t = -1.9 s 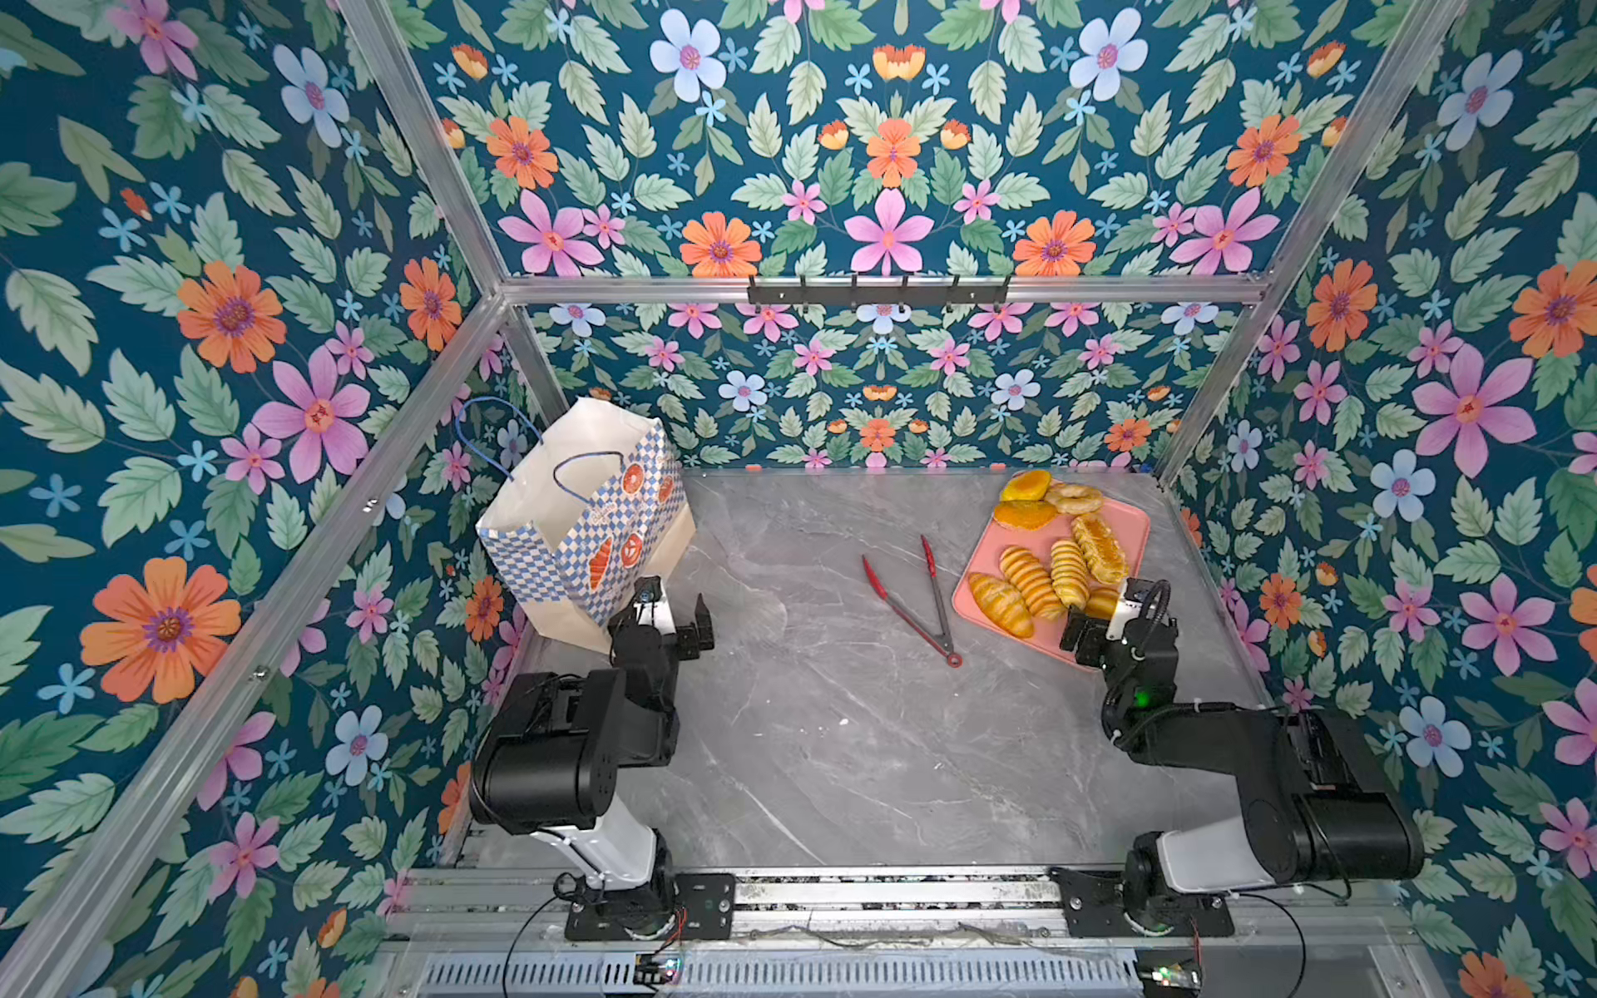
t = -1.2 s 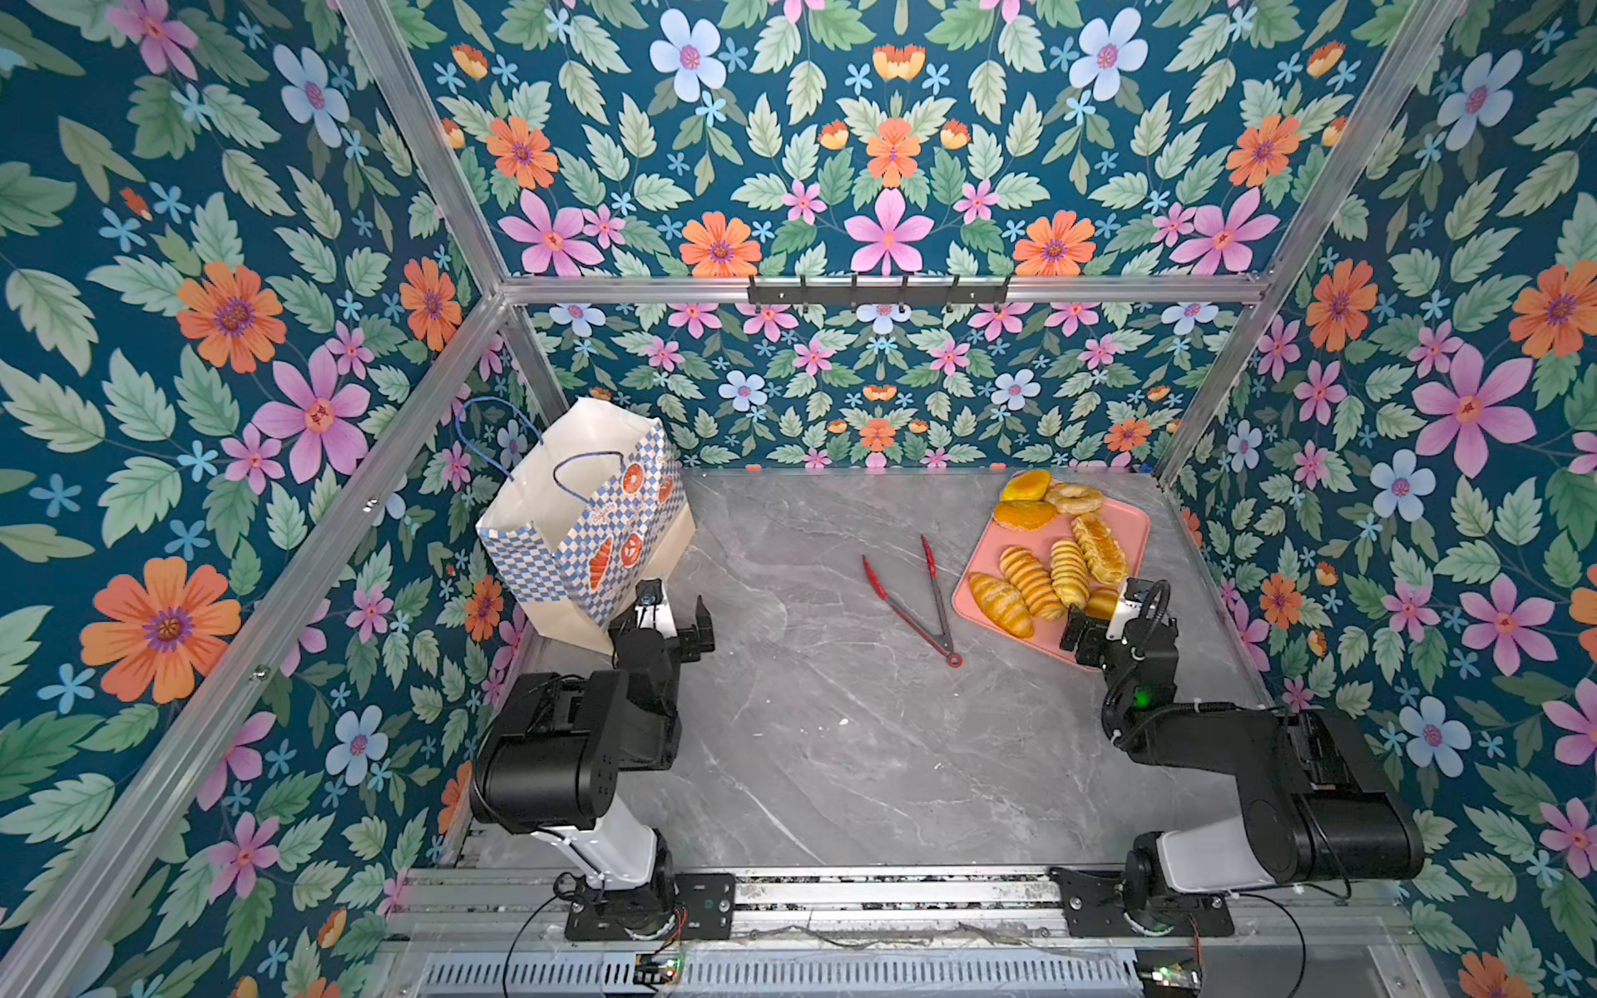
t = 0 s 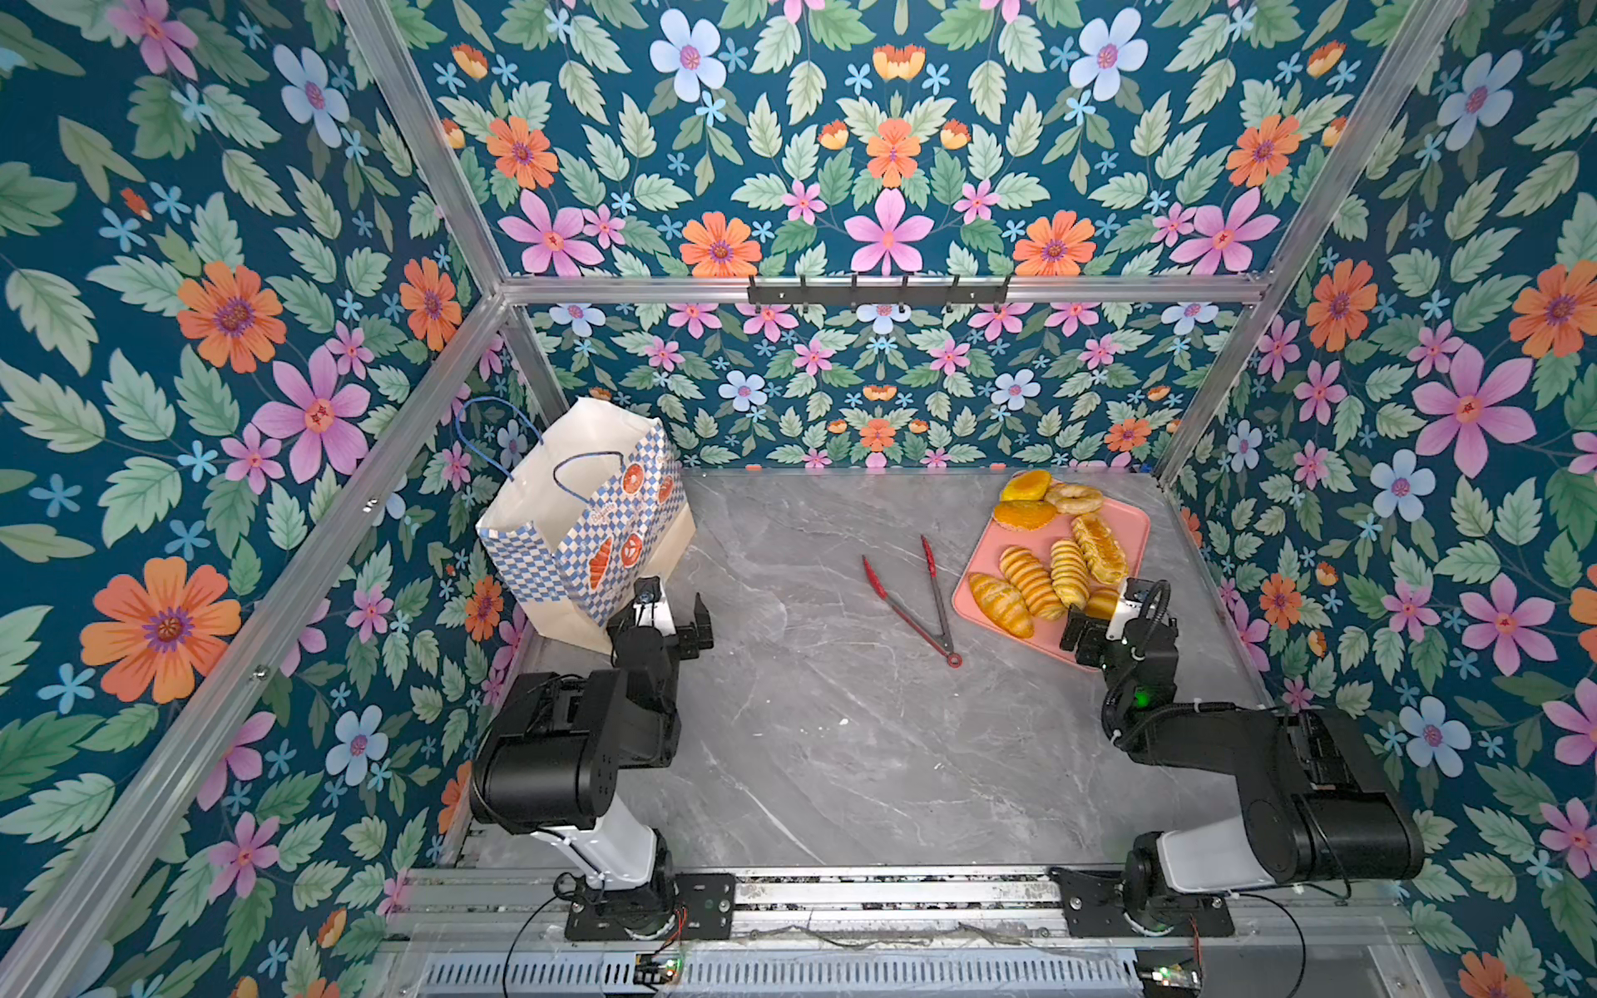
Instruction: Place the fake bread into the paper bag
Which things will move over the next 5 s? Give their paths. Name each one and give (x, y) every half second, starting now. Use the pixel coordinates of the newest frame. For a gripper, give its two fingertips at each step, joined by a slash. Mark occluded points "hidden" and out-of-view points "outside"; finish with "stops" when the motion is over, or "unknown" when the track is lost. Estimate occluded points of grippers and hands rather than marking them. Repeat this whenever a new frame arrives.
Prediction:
checkered paper bag: (589, 524) (589, 524) (589, 524) (589, 524) (590, 523) (591, 522) (597, 519) (625, 521) (677, 543) (718, 567) (734, 576)
robot's left gripper: (629, 604)/(689, 597) (603, 571)/(665, 555) (630, 551)/(688, 534) (556, 421)/(619, 405) (524, 461)/(570, 440) (575, 484)/(615, 462) (600, 482)/(634, 473) (636, 480)/(636, 480) (690, 503)/(690, 503) (757, 539)/(757, 539) (751, 529)/(787, 520)
robot's right gripper: (1074, 609)/(1133, 620) (1100, 586)/(1163, 604) (1125, 594)/(1169, 619) (1026, 587)/(1063, 601) (939, 607)/(980, 607) (936, 613)/(978, 613) (934, 615)/(977, 615) (937, 613)/(980, 613) (965, 605)/(1012, 609) (984, 606)/(1031, 616) (980, 601)/(1028, 611)

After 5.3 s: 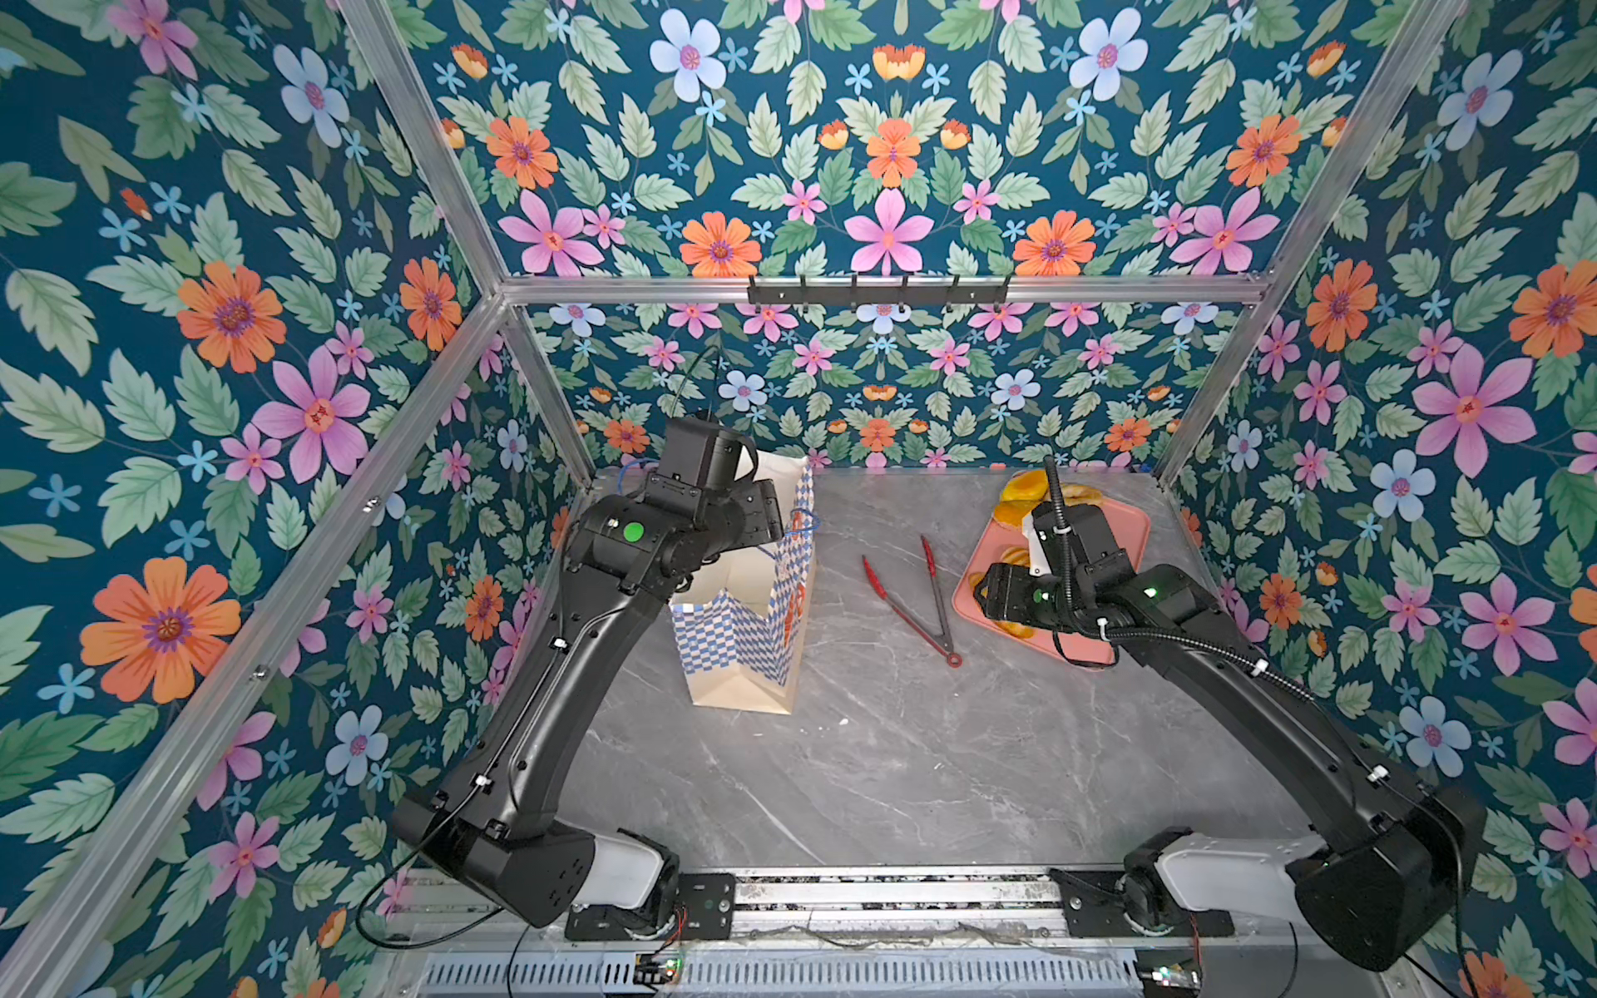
pink tray: (1053, 574) (1053, 574) (1053, 574) (1053, 574) (1054, 575) (1061, 579) (1068, 583) (1072, 594) (1068, 632) (1066, 655) (1068, 661)
ring-shaped bread: (1075, 499) hidden hidden hidden (1076, 499) (1076, 502) (1077, 504) (1071, 513) (1047, 543) (1039, 565) (1035, 571)
small orange bread: (1026, 487) (1026, 487) hidden hidden hidden hidden hidden hidden (1001, 544) (989, 570) (986, 579)
striped oval loaf: (1001, 604) (1001, 604) (1001, 604) (1001, 604) (1004, 606) (1018, 617) (1032, 628) (1044, 647) (1048, 698) (1047, 728) (1046, 734)
ridged golden roll: hidden (1031, 581) (1031, 581) (1031, 581) (1033, 583) (1044, 591) (1054, 600) (1063, 616) (1062, 660) (1060, 687) (1058, 691)
pale spiral roll: hidden (1068, 571) (1068, 571) (1068, 571) (1070, 573) (1079, 579) (1088, 586) (1096, 600) (1097, 640) (1094, 663) (1093, 666)
round striped bun: hidden (1103, 609) (1103, 609) hidden hidden hidden hidden hidden hidden (1139, 687) (1138, 689)
robot's left gripper: (721, 517)/(774, 507) (704, 493)/(757, 490) (882, 559)/(923, 569) (892, 589)/(930, 594) (903, 592)/(939, 597) (910, 594)/(945, 599) (909, 597)/(943, 601) (907, 604)/(939, 608) (902, 613)/(934, 615) (901, 606)/(935, 608) (902, 522)/(948, 529)
robot's right gripper: (977, 592)/(1022, 601) (999, 544)/(1033, 555) (982, 531)/(1002, 538) (980, 543)/(994, 547) (976, 548)/(989, 552) (973, 548)/(987, 552) (985, 557)/(986, 557) (999, 590)/(1000, 590) (992, 643)/(993, 643) (978, 672)/(990, 673) (963, 640)/(995, 643)

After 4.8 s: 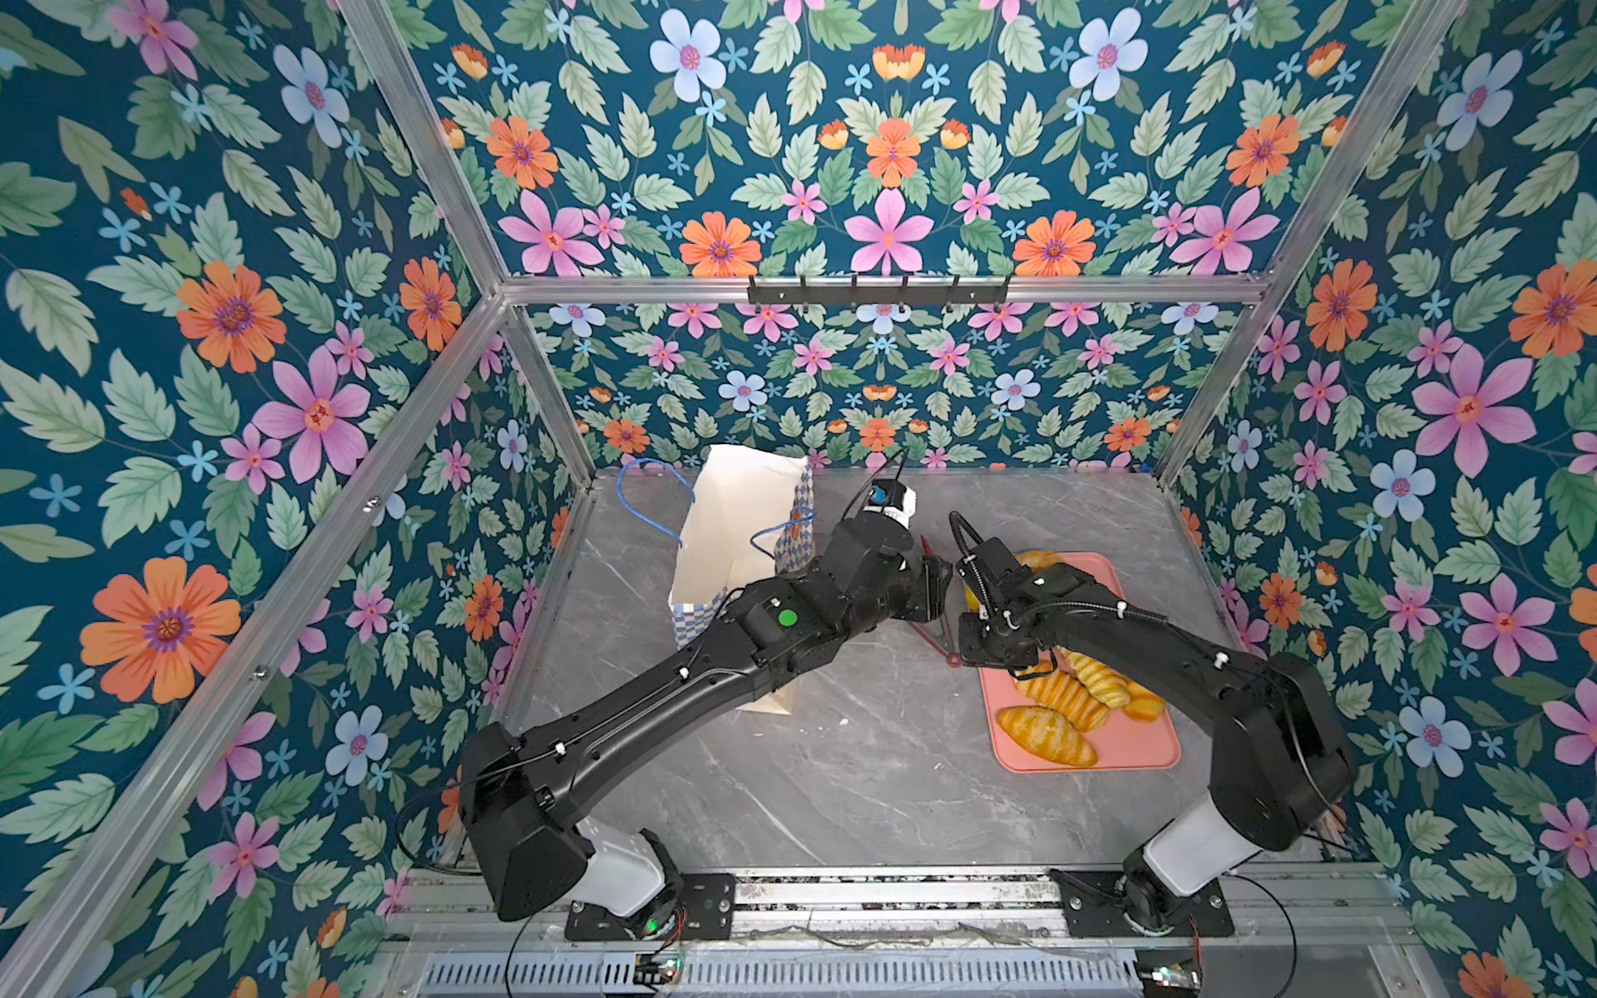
red tongs: (921, 604) (921, 604) (921, 604) (921, 604) (921, 604) (913, 604) (912, 606) (916, 604) (918, 609) (933, 591) (959, 569)
robot's left gripper: (909, 566)/(948, 569) (823, 463)/(905, 476) (631, 527)/(712, 511) (636, 615)/(710, 593) (654, 621)/(721, 598) (670, 602)/(733, 581) (681, 595)/(742, 575) (683, 595)/(744, 575) (680, 587)/(741, 567) (677, 578)/(739, 558) (680, 565)/(741, 550)
robot's right gripper: (965, 657)/(991, 660) (945, 601)/(981, 600) (910, 615)/(951, 607) (910, 636)/(956, 625) (904, 639)/(953, 627) (893, 632)/(939, 623) (893, 626)/(941, 620) (899, 623)/(940, 620) (904, 623)/(932, 621) (917, 602)/(944, 600) (936, 584)/(963, 583)

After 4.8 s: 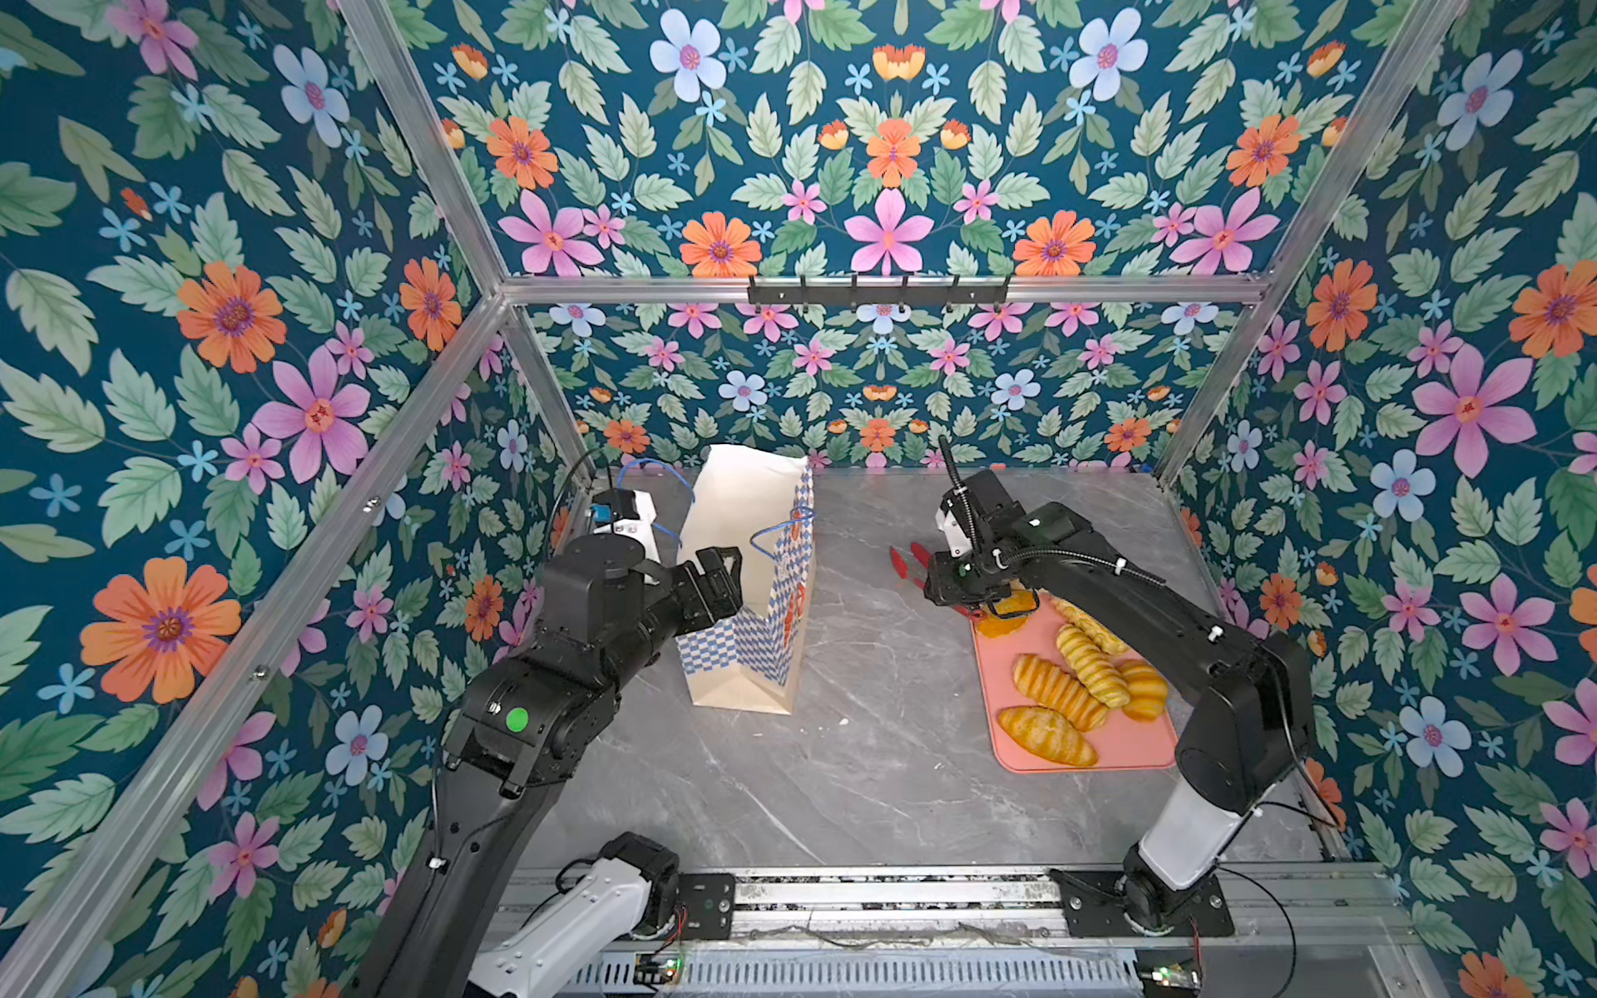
checkered paper bag: (744, 579) (744, 579) (744, 579) (744, 579) (744, 579) (744, 579) (744, 579) (744, 579) (748, 579) (775, 578) (815, 577)
red tongs: (943, 579) (983, 554) (1090, 584) (1078, 611) (1070, 629) (1067, 632) (1061, 631) (1056, 627) (1061, 613) (1072, 578) (1083, 535)
flat oval golden bread: (1003, 611) (1003, 611) (1003, 611) (1003, 611) (1003, 611) (1003, 611) (1003, 611) (1002, 610) (1005, 594) (1009, 553) (1010, 502)
robot's left gripper: (676, 572)/(738, 555) (669, 543)/(735, 531) (686, 515)/(749, 511) (627, 523)/(703, 515) (654, 549)/(706, 544) (676, 553)/(706, 550) (684, 560)/(703, 558) (677, 562)/(712, 558) (685, 552)/(701, 550) (716, 552)/(716, 552) (755, 550)/(755, 550)
robot's right gripper: (928, 594)/(953, 592) (969, 567)/(996, 569) (1062, 586)/(1083, 599) (1064, 611)/(1082, 626) (1054, 631)/(1073, 649) (1048, 636)/(1070, 658) (1041, 629)/(1062, 653) (1038, 633)/(1054, 651) (1051, 629)/(1062, 641) (1070, 590)/(1079, 600) (1081, 549)/(1089, 559)

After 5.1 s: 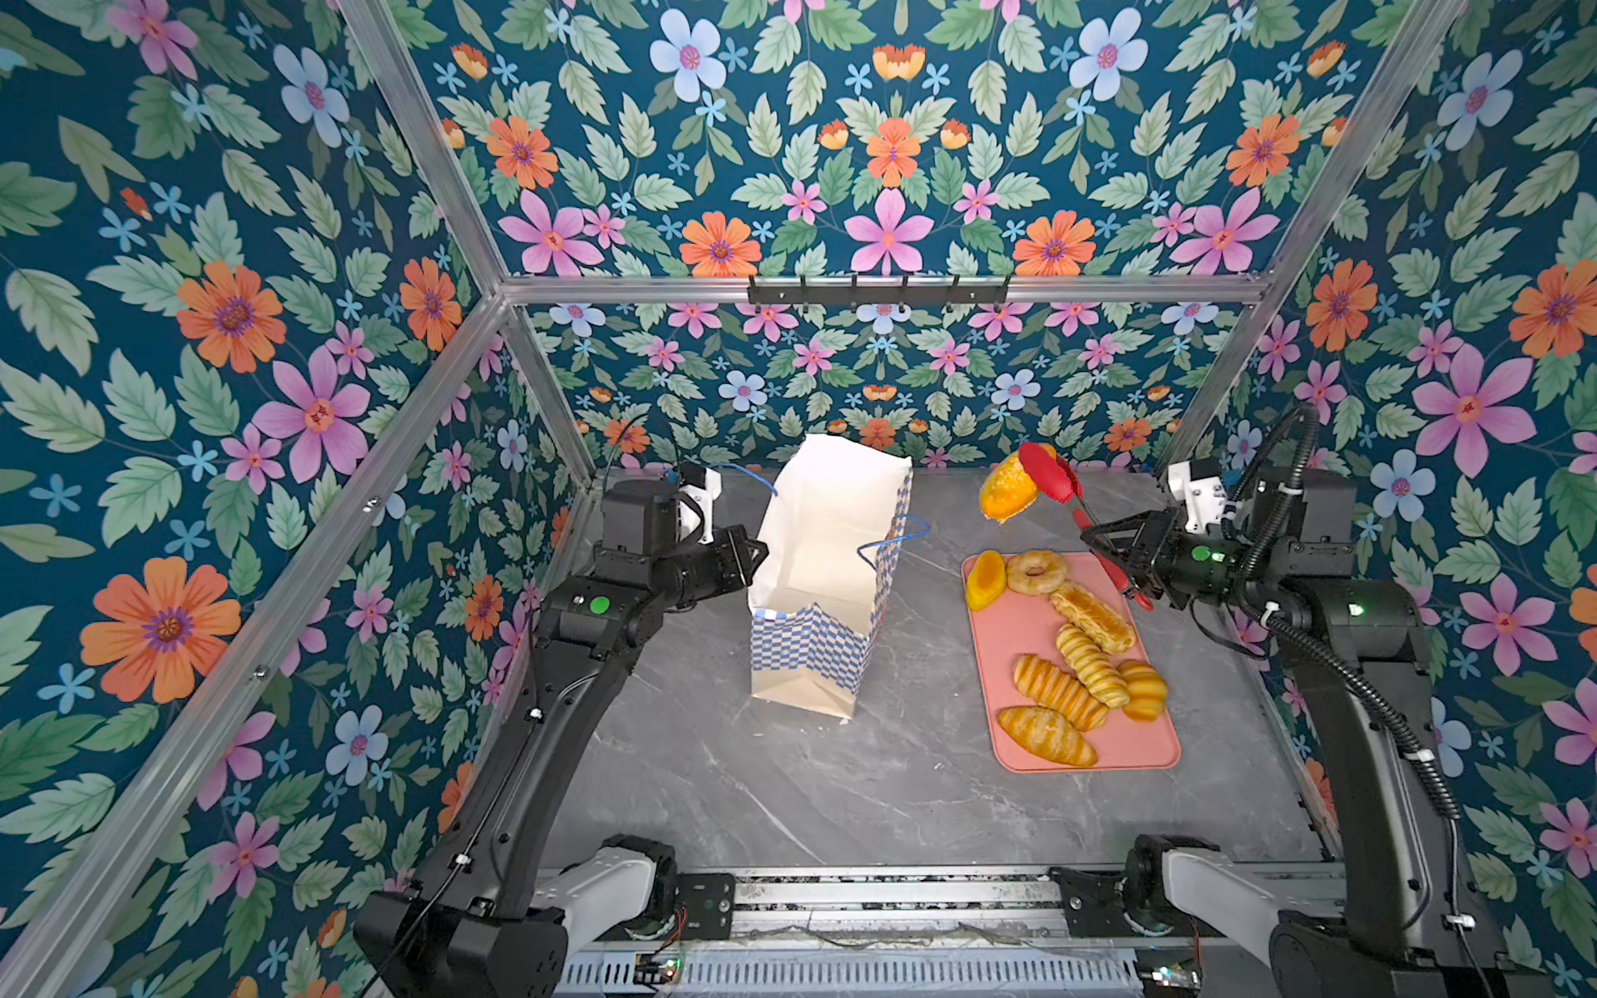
red tongs: (1085, 521) (1038, 510) (991, 498) (951, 506) (941, 524) (945, 526) (976, 519) (1051, 532) (1069, 579) (1082, 615) (1081, 618)
flat oval golden bread: (1011, 487) (967, 480) (924, 473) (886, 489) (879, 514) (872, 550) (842, 603) stops
robot's left gripper: (766, 549)/(766, 549) (795, 564)/(795, 564) (795, 566)/(795, 566) (795, 567)/(795, 567) (796, 568)/(796, 568) (797, 566)/(797, 566) (789, 562)/(789, 562) (775, 566)/(781, 564) (758, 566)/(787, 559) stops
robot's right gripper: (1084, 533)/(1091, 543) (1049, 511)/(1056, 520) (1002, 509)/(1011, 517) (956, 522)/(968, 527) (938, 545)/(957, 547) (932, 541)/(963, 542) (958, 524)/(988, 526) (1036, 542)/(1059, 555) (1049, 594)/(1064, 614) (1056, 602)/(1068, 625) (1049, 604)/(1059, 628)

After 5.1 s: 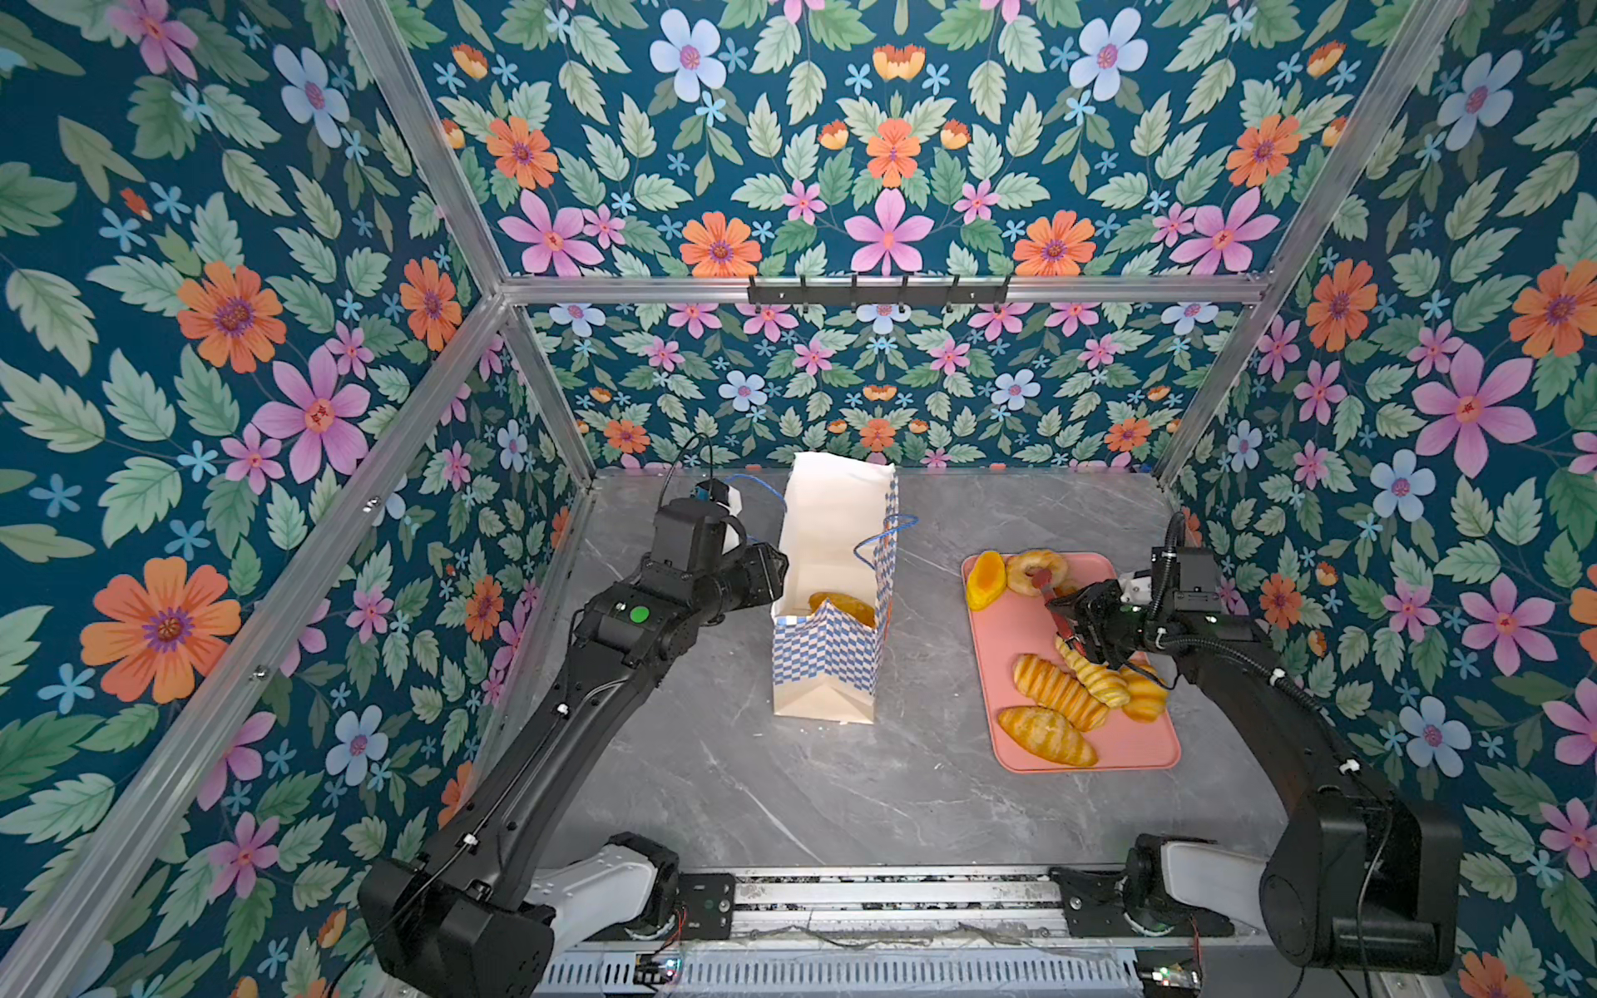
red tongs: (1081, 619) (1078, 614) (1070, 621) (1068, 620) (1066, 619) (1081, 609) (1093, 594) (1050, 555) (1003, 522) (941, 513) (910, 527)
ring-shaped bread: (1035, 571) (1035, 569) (1035, 571) (1035, 571) (1035, 571) (1055, 556) (1070, 531) (1014, 476) (954, 429) (883, 419) (850, 443)
robot's right gripper: (1049, 604)/(1058, 628) (1049, 598)/(1057, 622) (1047, 610)/(1055, 635) (1041, 608)/(1049, 634) (1039, 602)/(1045, 625) (1058, 600)/(1062, 615) (1074, 594)/(1078, 606) (1052, 559)/(1059, 569) (999, 527)/(1008, 533) (932, 521)/(944, 524) (916, 543)/(928, 546)

